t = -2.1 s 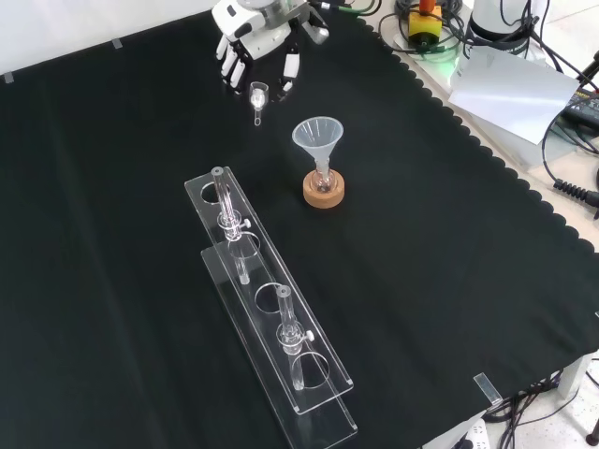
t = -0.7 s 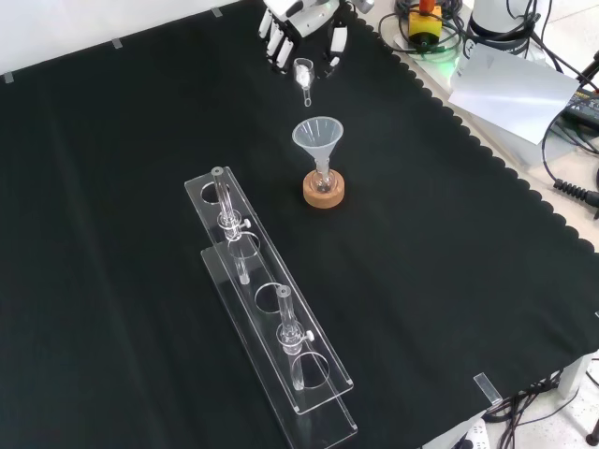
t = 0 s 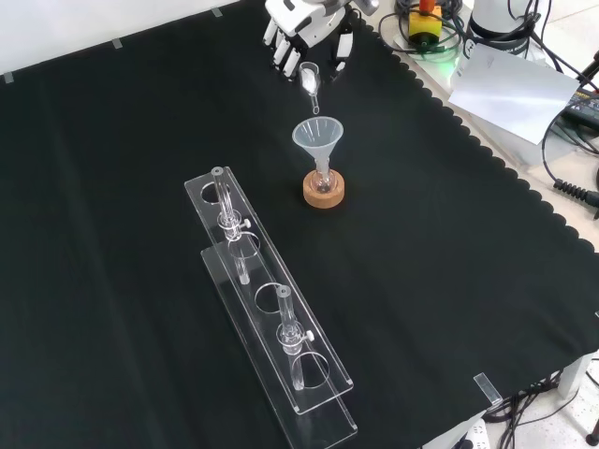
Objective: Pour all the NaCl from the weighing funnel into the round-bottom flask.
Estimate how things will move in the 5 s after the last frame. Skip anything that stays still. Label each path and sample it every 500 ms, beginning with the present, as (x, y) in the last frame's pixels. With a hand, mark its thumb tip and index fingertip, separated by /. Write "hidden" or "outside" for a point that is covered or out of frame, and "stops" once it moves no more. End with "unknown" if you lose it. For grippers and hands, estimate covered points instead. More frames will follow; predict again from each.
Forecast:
glass weighing funnel: (311, 83) (309, 89) (307, 93) (306, 94) (307, 95) (307, 95) (307, 95) (309, 94) stops
white five-fingered robot hand: (325, 80)/(296, 79) (323, 84)/(295, 85) (321, 86)/(293, 88) (320, 87)/(292, 90) (320, 88)/(293, 91) (320, 87)/(293, 92) (320, 86)/(294, 91) (322, 85)/(296, 89) (324, 83)/(299, 87) stops

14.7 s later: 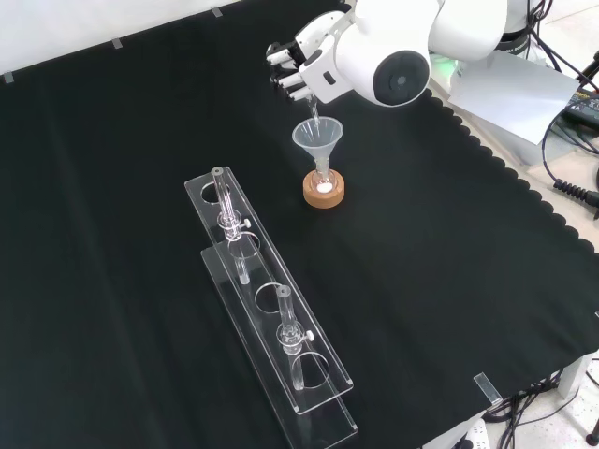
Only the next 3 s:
glass weighing funnel: (312, 98) (308, 99) (303, 98) (295, 87) (288, 78) (286, 80) (284, 82)
white five-fingered robot hand: (322, 84)/(298, 88) (318, 85)/(294, 90) (314, 84)/(289, 88) (308, 75)/(282, 78) (301, 67)/(275, 69) (299, 72)/(272, 73) (298, 75)/(269, 77)

